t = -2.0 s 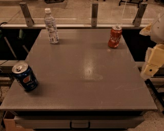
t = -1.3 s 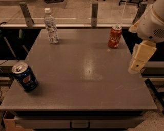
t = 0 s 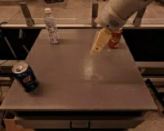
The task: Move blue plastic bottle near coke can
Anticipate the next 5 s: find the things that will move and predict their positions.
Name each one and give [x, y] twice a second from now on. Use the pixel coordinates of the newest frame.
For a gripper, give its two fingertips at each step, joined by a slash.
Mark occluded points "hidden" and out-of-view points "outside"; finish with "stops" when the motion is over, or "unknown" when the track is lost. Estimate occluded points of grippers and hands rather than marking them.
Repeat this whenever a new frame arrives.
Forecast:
clear plastic water bottle: [52, 27] [52, 27] [52, 27] [52, 27] [52, 27] [53, 27] [56, 25] [64, 20] [82, 21] [100, 24] [114, 29]
robot gripper: [93, 53]/[95, 21] [74, 47]/[79, 17] [60, 43]/[67, 17] [50, 40]/[59, 17] [45, 36]/[54, 19] [44, 33]/[52, 21] [49, 29]/[55, 21] [58, 25]/[64, 17] [76, 27]/[82, 18] [93, 30]/[100, 21] [106, 34]/[114, 25]

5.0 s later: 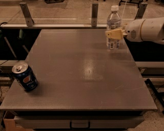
clear plastic water bottle: [114, 29] [120, 31] [122, 32] [122, 34] [125, 34] [124, 33] [124, 33] [124, 33] stops
robot gripper: [106, 34]/[114, 25] [112, 36]/[119, 27] [115, 38]/[122, 29] [116, 40]/[123, 30] [119, 39]/[126, 30] [118, 38]/[125, 30] [118, 38]/[125, 29] [118, 40]/[126, 29] [117, 46]/[127, 28] [119, 46]/[131, 27] [125, 47]/[139, 27]

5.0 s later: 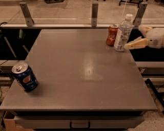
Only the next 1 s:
robot gripper: [125, 47]/[139, 27] [135, 46]/[151, 26] [145, 45]/[163, 25]

